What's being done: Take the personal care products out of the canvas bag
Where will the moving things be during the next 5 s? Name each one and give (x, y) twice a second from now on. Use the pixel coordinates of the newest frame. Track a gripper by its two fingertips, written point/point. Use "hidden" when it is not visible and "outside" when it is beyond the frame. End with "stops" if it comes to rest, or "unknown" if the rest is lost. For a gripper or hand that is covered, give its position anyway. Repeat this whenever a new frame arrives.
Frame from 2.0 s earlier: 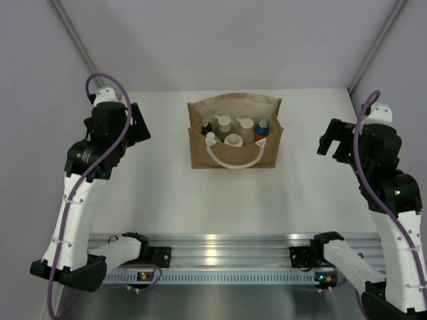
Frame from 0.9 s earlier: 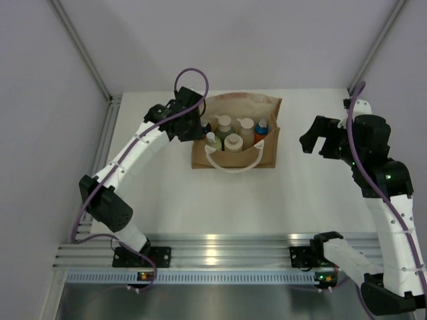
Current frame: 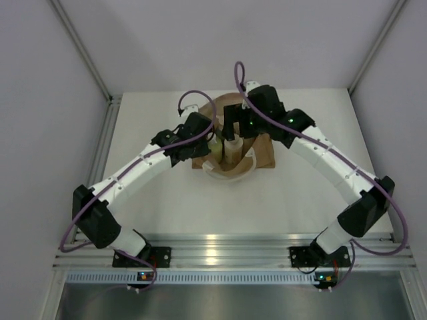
cream bottle: (233, 149) (233, 149) (233, 149) (236, 133) (282, 117) (322, 148) (322, 153) stops
robot's right gripper: (223, 134)/(245, 128) (226, 143)/(241, 137) (228, 139)/(236, 136) (228, 126)/(236, 123) (277, 88)/(288, 86) (326, 137)/(336, 138) (322, 143)/(332, 146) (260, 108)/(285, 105) (211, 130)/(227, 123) (203, 141)/(217, 134) (207, 143)/(216, 139)

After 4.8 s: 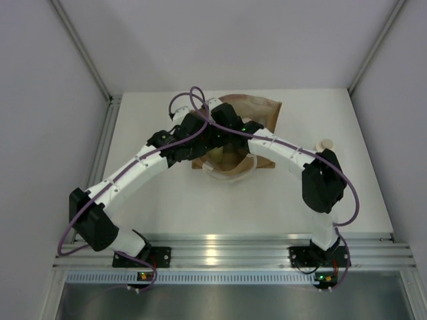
yellow-green pump bottle: (213, 149) (215, 146) (231, 139) (286, 134) (306, 161) (301, 184) stops
robot's right gripper: (205, 144)/(216, 138) (211, 140)/(217, 138) (224, 120)/(230, 117) (312, 91)/(321, 90) (307, 157)/(315, 157) (305, 168)/(312, 169) (299, 137)/(326, 139) (262, 111)/(286, 108) (243, 107)/(268, 102) (231, 108)/(252, 100) (234, 122)/(253, 114)

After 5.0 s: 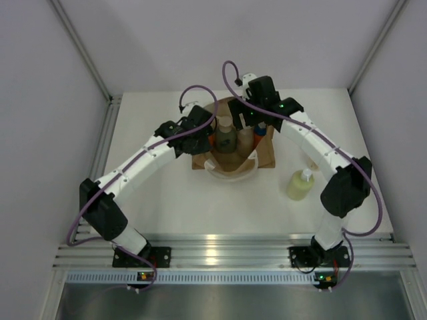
beige pump bottle: (246, 137) (246, 137) (247, 134) (260, 115) (282, 131) (288, 181) (280, 201) stops
robot's right gripper: (235, 124)/(253, 115) (240, 135)/(252, 129) (243, 132)/(252, 127) (259, 106)/(271, 101) (299, 114)/(313, 110) (288, 175)/(299, 172) (279, 187)/(289, 183) (274, 180)/(293, 173) (255, 132)/(272, 124) (238, 124)/(254, 116) (227, 121)/(242, 112)

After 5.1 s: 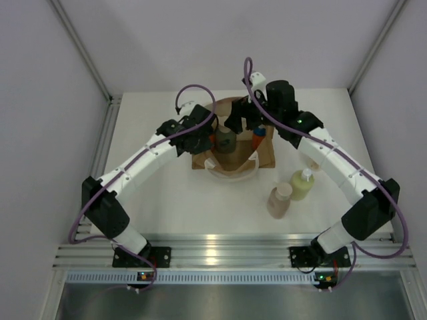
dark green pump bottle: (225, 136) (225, 136) (225, 136) (228, 135) (254, 137) (313, 149) (334, 167) (327, 185) (322, 192) stops
robot's right gripper: (225, 123)/(240, 115) (218, 127)/(232, 118) (218, 128)/(229, 122) (220, 128)/(229, 122) (230, 106)/(240, 100) (308, 93)/(324, 90) (339, 143)/(354, 146) (328, 169)/(340, 174) (320, 163)/(342, 173) (320, 147)/(345, 157) (321, 122)/(347, 131)

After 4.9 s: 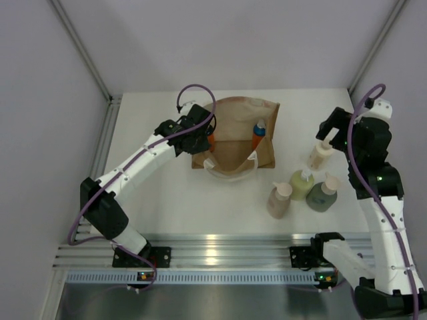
orange bottle with navy top: (209, 137) (209, 137) (209, 137) (206, 136) (206, 135) (211, 138) (217, 125) (241, 134) (246, 168) (242, 207) (242, 211)
robot's left gripper: (202, 148)/(204, 147) (202, 149)/(205, 148) (199, 149)/(201, 148) (188, 145)/(190, 144) (191, 146)/(193, 145) (192, 146)/(194, 144) (193, 143)/(195, 142) (192, 141)/(195, 140) (195, 139)/(198, 138) stops
robot's right gripper: (323, 124)/(350, 133) (264, 121)/(284, 116) (216, 128)/(232, 121) (202, 125)/(216, 117) (195, 125)/(205, 120) (202, 122)/(207, 120) (210, 106)/(215, 103) (232, 98)/(237, 93) (238, 170)/(243, 165) (234, 195)/(238, 190) (224, 185)/(240, 169)

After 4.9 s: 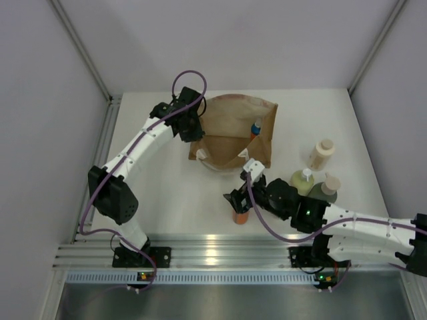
orange bottle with blue top: (255, 135) (255, 135) (253, 140) (243, 145) (237, 148) (236, 149) (236, 151) (237, 148) (236, 145) (235, 145) (235, 136)
robot's left gripper: (197, 140)/(199, 139) (199, 141)/(202, 140) (203, 149)/(205, 147) (211, 144)/(213, 143) (207, 148)/(209, 146) (204, 148)/(206, 146) (204, 146)/(206, 144) (204, 148)/(206, 146) (199, 145)/(201, 144) stops
robot's right gripper: (224, 193)/(240, 177) (227, 109)/(245, 107) (236, 131)/(252, 130) (246, 130)/(260, 128) (222, 149)/(238, 144) (234, 148)/(244, 136) (235, 153)/(241, 137) (230, 151)/(233, 134) (231, 158)/(232, 146) (228, 154)/(230, 143) (225, 138)/(229, 127)

